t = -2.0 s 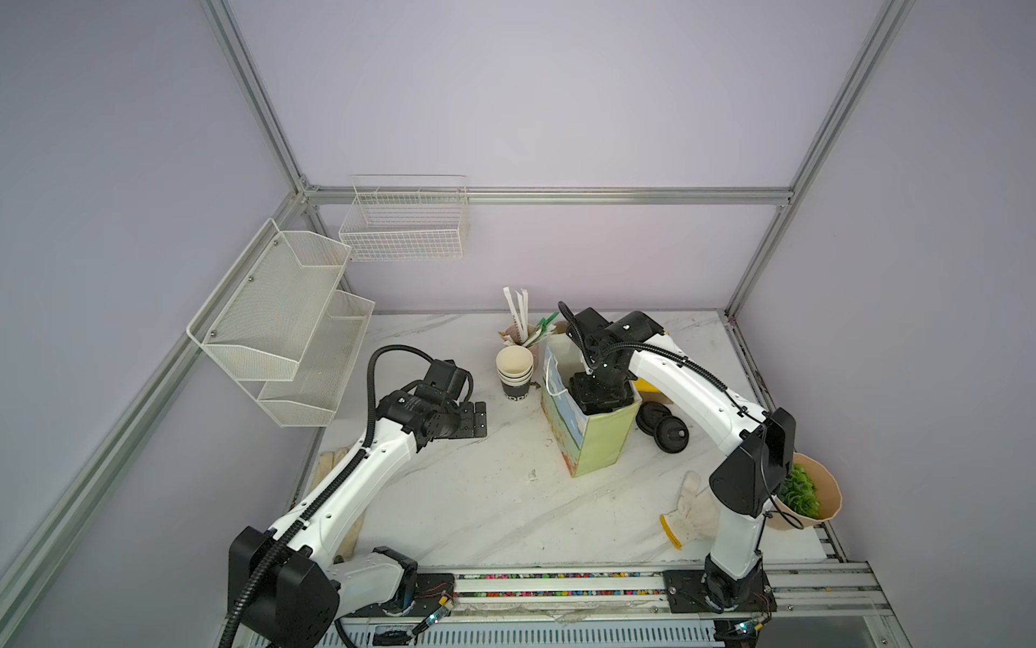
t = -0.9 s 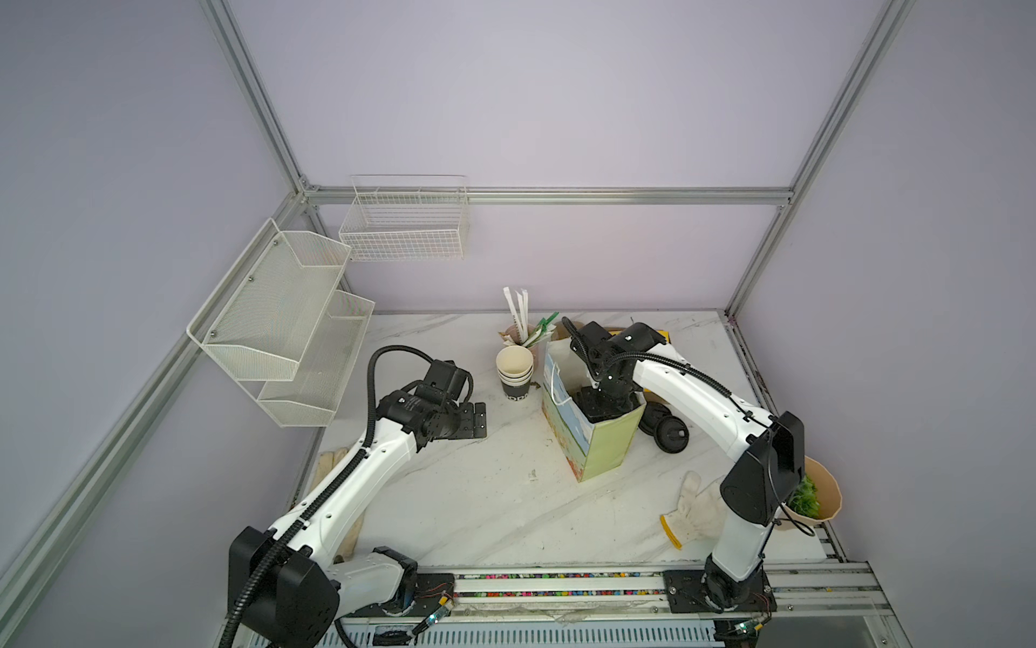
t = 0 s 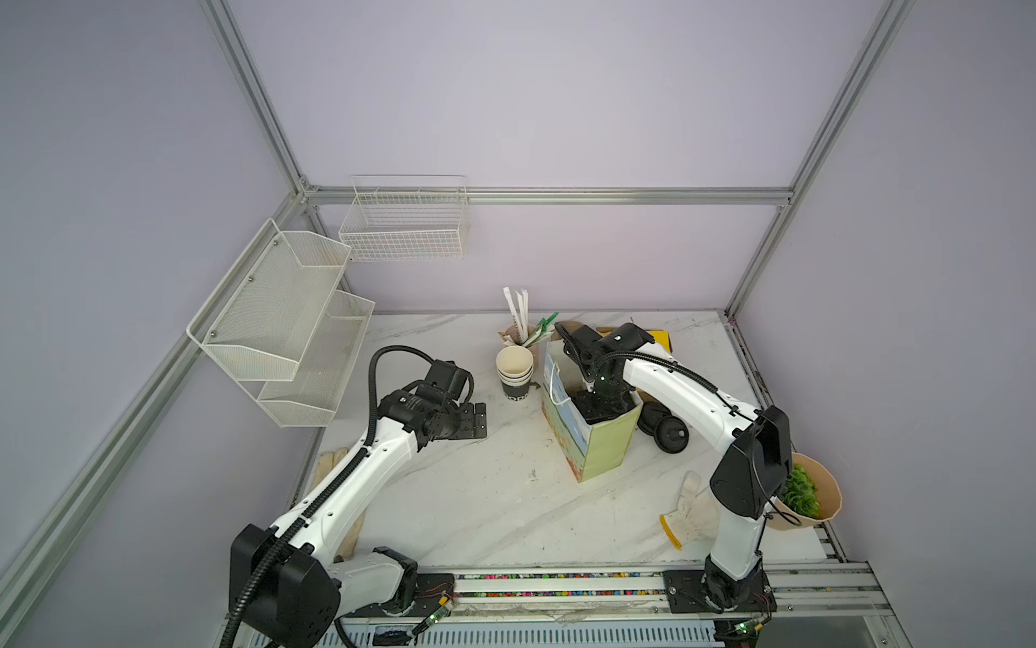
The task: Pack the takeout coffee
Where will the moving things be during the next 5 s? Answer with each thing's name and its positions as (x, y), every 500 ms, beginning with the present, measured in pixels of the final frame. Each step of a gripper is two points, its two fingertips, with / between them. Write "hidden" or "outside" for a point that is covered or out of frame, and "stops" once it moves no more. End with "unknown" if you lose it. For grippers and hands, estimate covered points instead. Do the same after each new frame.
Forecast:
robot's right gripper: (584, 430)/(614, 425) (582, 434)/(612, 428) (581, 433)/(611, 427) (578, 431)/(612, 425) (573, 425)/(612, 418) (569, 415)/(610, 408) (569, 409)/(610, 401) (560, 411)/(602, 401) (555, 407)/(596, 398) (553, 413)/(594, 403) (549, 400)/(589, 392)

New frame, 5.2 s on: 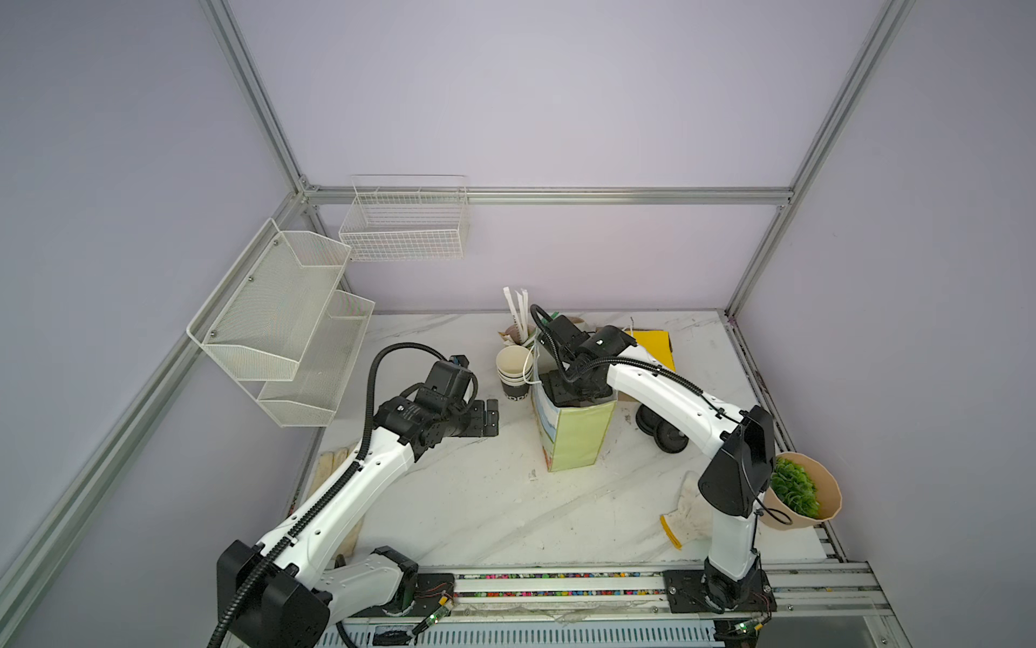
robot's left gripper: (455, 416)/(498, 416) (455, 416)/(498, 416) (455, 416)/(498, 416) (455, 416)/(498, 415) (450, 393)/(493, 387) (462, 347)/(500, 337) (478, 340)/(503, 332) (491, 336)/(508, 331) (499, 333)/(507, 330) (508, 336)/(516, 334) (511, 317)/(512, 316)
robot's right gripper: (548, 398)/(588, 391) (547, 386)/(588, 380) (545, 366)/(588, 362) (547, 339)/(591, 337) (575, 301)/(621, 303) (625, 319)/(672, 323) (638, 338)/(685, 342) (644, 344)/(690, 348) (639, 344)/(685, 348) stops

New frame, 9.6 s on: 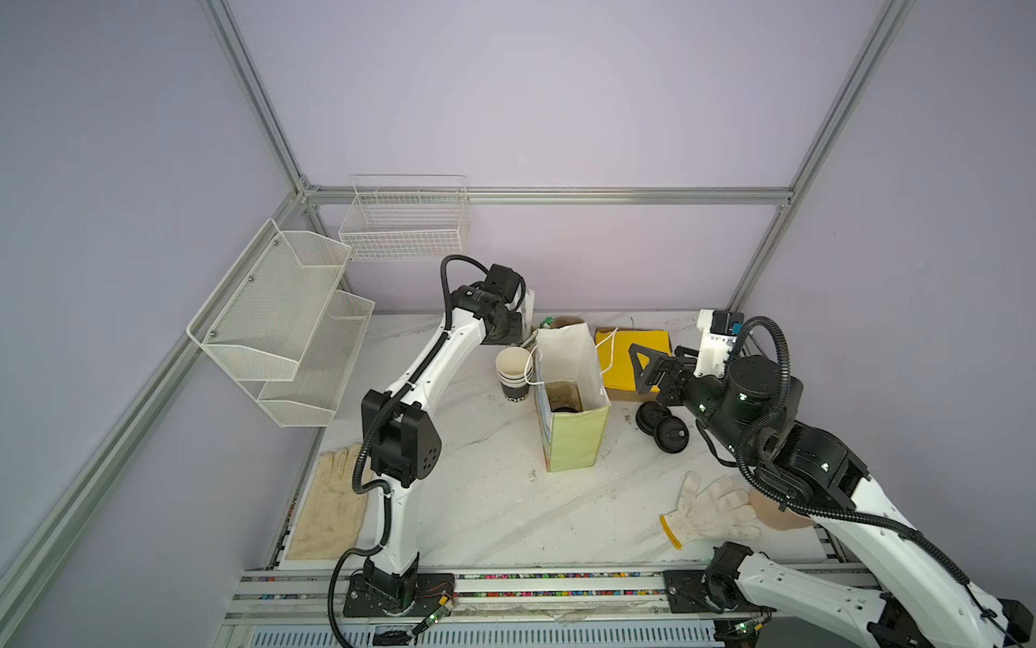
wooden stirrer: hidden hidden (523, 307) (519, 287) (541, 334) hidden hidden hidden hidden hidden hidden
yellow napkin: (636, 361) (636, 361) (636, 361) (636, 361) (636, 361) (636, 361) (636, 361) (637, 357) (658, 299) (672, 268) (573, 334)
robot's left gripper: (502, 335)/(507, 335) (503, 331)/(504, 331) (500, 293)/(501, 293) (498, 295)/(500, 295) (524, 338)/(526, 339) (545, 351)/(546, 352) (546, 342)/(557, 346) (542, 326)/(567, 335) (476, 313)/(524, 323) (426, 340)/(480, 342) (416, 344)/(470, 343)
robot's right gripper: (631, 347)/(674, 350) (630, 348)/(673, 350) (632, 346)/(674, 350) (656, 323)/(702, 340) (657, 322)/(694, 344) (628, 352)/(660, 369) (631, 360)/(644, 366) (639, 352)/(640, 352) (672, 303)/(673, 304) (674, 282)/(675, 283) (583, 348)/(584, 348)

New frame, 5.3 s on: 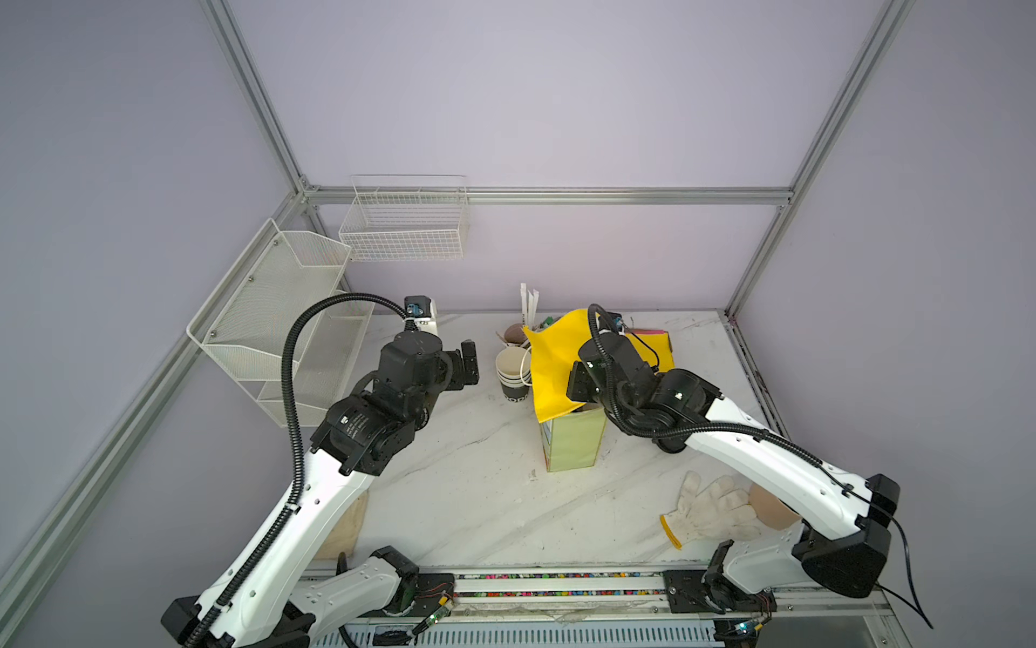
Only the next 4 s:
yellow napkin: (562, 363) (563, 374) (567, 382) stops
robot's left gripper: (416, 344)/(470, 343) (420, 346)/(472, 345) (422, 348)/(474, 347) (422, 349)/(474, 348) (407, 365)/(460, 360) (400, 398)/(449, 392) (390, 396)/(437, 387) (383, 396)/(428, 384) (373, 410)/(414, 397)
robot's right gripper: (577, 370)/(578, 371) (566, 388)/(568, 388) (550, 355)/(575, 359) (556, 383)/(567, 384) (594, 326)/(641, 333) (701, 370)/(741, 405) (675, 362)/(717, 385) (658, 373)/(701, 382) (668, 376)/(708, 387)

